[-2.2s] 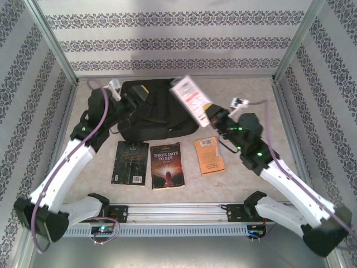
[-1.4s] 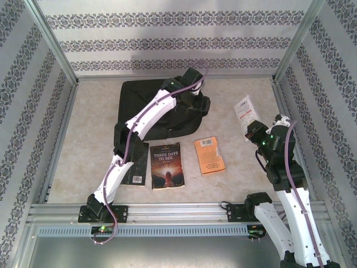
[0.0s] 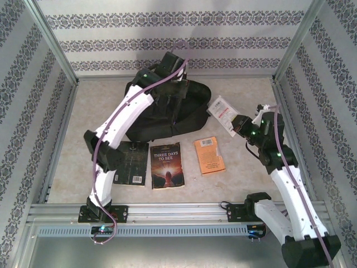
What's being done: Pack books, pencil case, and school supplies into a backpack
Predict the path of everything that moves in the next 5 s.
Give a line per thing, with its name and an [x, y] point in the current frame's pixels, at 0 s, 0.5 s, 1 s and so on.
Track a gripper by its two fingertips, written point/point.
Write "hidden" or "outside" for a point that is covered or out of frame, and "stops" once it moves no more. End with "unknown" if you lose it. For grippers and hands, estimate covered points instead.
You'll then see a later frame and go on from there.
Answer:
white book with red text: [225, 116] [205, 109] [188, 110] [171, 113] [171, 116] [172, 119] hidden hidden hidden hidden hidden
orange paperback book: [210, 156] [210, 156] [210, 156] [210, 156] [210, 156] [208, 156] [199, 157] [190, 158] [180, 157] stops
Three Days to See book: [167, 166] [167, 166] [167, 166] [167, 166] [167, 166] [166, 166] [165, 166] [163, 165] [155, 166] stops
dark green book with barcode: [130, 164] [130, 164] [130, 164] [130, 164] [130, 164] [130, 164] [129, 164] [128, 165] [122, 166] stops
left gripper: [185, 94]/[183, 95] [182, 93]/[180, 94] [178, 91]/[175, 92] [173, 89]/[170, 90] [175, 97]/[173, 98] [179, 106]/[177, 108] [180, 108]/[178, 110] [182, 110]/[179, 111] [183, 110]/[181, 112] [186, 111]/[180, 114] [169, 147]/[165, 150]
right gripper: [233, 120]/[234, 123] [216, 108]/[217, 111] [201, 104]/[202, 110] [186, 101]/[189, 110] [195, 119]/[202, 128] [206, 140]/[217, 148] [201, 142]/[210, 151] [196, 145]/[203, 154] [187, 145]/[193, 153] stops

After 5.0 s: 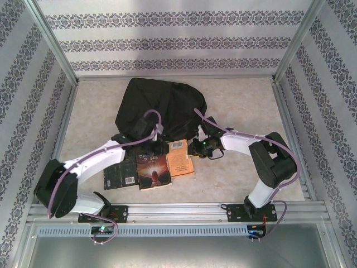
orange paperback book: [180, 159] [179, 159] [178, 159] [178, 159] [178, 159] [182, 157] [186, 155] [183, 140] [181, 137] [180, 134] [183, 133]
left gripper: [169, 147]/[165, 150] [171, 152]/[167, 154] [173, 156]/[170, 159] [173, 156]/[170, 159] [175, 156]/[171, 159] [175, 152]/[172, 155] [176, 147]/[173, 150] [180, 137]/[176, 141] [180, 135]/[176, 138] [180, 133]/[178, 135] [181, 131]/[178, 134]
right gripper: [188, 148]/[191, 155] [185, 148]/[188, 156] [182, 148]/[185, 156] [180, 149]/[186, 156] [181, 149]/[182, 156] [185, 150]/[187, 155] [190, 150]/[192, 154] [188, 139]/[190, 142] [185, 133]/[195, 140] [185, 131]/[195, 137] [184, 130]/[187, 133]

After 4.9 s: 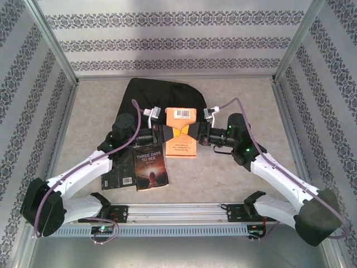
orange paperback book: [181, 133] [190, 134] [209, 136] [231, 138] [233, 139] [222, 134] [199, 117] [185, 107] [169, 108] [168, 111] hidden
left gripper: [180, 132]/[178, 134] [184, 128]/[176, 133] [194, 124]/[187, 126] [204, 119]/[199, 119] [201, 117]/[197, 117] [187, 107]/[184, 108] [174, 102]/[172, 104] [173, 99]/[171, 101] [174, 90]/[171, 92] [173, 89]/[171, 91] [183, 94]/[177, 97]
right gripper: [182, 130]/[186, 133] [192, 131]/[194, 134] [210, 134]/[212, 137] [229, 137]/[231, 140] [232, 138]/[233, 141] [223, 133]/[224, 136] [204, 113]/[206, 115] [189, 101]/[190, 104] [170, 106]/[171, 111] [178, 97]/[186, 109] [199, 106]/[203, 112]

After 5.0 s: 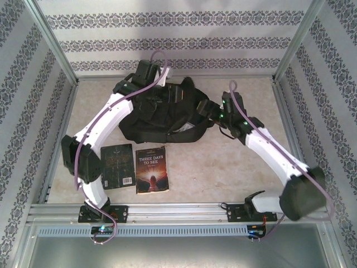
Three Days to See book: [152, 170] [152, 170] [152, 170] [151, 170] [151, 170] [156, 168] [161, 166] [163, 166] [164, 165] [162, 160] [152, 145]
left gripper: [183, 94]/[177, 97] [158, 132]/[152, 135] [148, 158]/[142, 164] [143, 171]/[137, 179] [145, 168]/[138, 176] [148, 164]/[140, 173] [152, 161]/[144, 170] [155, 160]/[148, 168] [159, 159]/[152, 167] [158, 155]/[153, 161] [148, 145]/[147, 148]
right gripper: [199, 106]/[203, 112] [180, 141]/[186, 144] [167, 151]/[172, 157] [159, 156]/[164, 164] [159, 157]/[163, 164] [165, 157]/[167, 163] [171, 158]/[173, 163] [173, 159]/[175, 163] [174, 159]/[177, 164] [174, 156]/[180, 161] [172, 146]/[185, 153]

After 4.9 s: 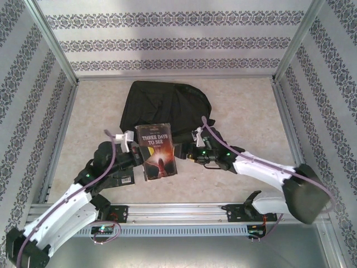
Three Days to See book: [157, 152] [149, 133] [166, 113] [184, 108] [199, 109] [215, 111] [243, 122] [259, 131] [250, 130] [233, 123] [219, 117]
left gripper: [154, 150]/[152, 153] [144, 134]/[142, 136] [161, 114]/[159, 116] [174, 106]/[168, 109] [183, 104]/[171, 106] [191, 102]/[173, 104] [211, 115]/[195, 114] [218, 125]/[208, 123] [208, 123]/[204, 122] [197, 119]/[195, 119] [188, 113]/[185, 114]
right gripper: [172, 150]/[184, 156] [178, 141]/[189, 149] [185, 131]/[192, 138] [195, 125]/[200, 132] [206, 122]/[210, 127] [217, 119]/[219, 122] [239, 129]/[241, 132] [252, 138]/[254, 140] [247, 136]/[248, 138] [235, 129]/[237, 132] [224, 123]/[226, 126]

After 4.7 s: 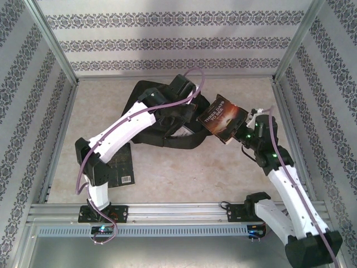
black backpack: [166, 115] [166, 115] [167, 115] [167, 114] [164, 113] [162, 111] [160, 111] [165, 114] [176, 122] stops
orange paperback book: hidden hidden hidden [169, 121] [165, 121] [163, 120] [161, 120] [165, 123] hidden hidden hidden
Three Days to See book: [223, 119] [215, 116] [208, 113] [200, 111] [188, 116] [170, 114] [162, 115] [164, 118] hidden hidden hidden
left gripper: [190, 116]/[187, 116] [186, 111]/[184, 112] [183, 107]/[180, 108] [179, 102]/[176, 103] [175, 96]/[172, 97] [175, 93]/[173, 94] [175, 92]/[172, 93] [187, 99]/[184, 101] [208, 114]/[199, 114] [148, 119]/[140, 126] [121, 142]/[110, 158]
right gripper: [228, 125]/[230, 128] [221, 121]/[223, 124] [214, 117]/[216, 120] [207, 113]/[209, 116] [194, 117]/[197, 120] [176, 112]/[179, 116] [171, 108]/[176, 117] [193, 113]/[199, 120] [216, 118]/[220, 125] [186, 130]/[193, 136] [150, 158]/[157, 160]

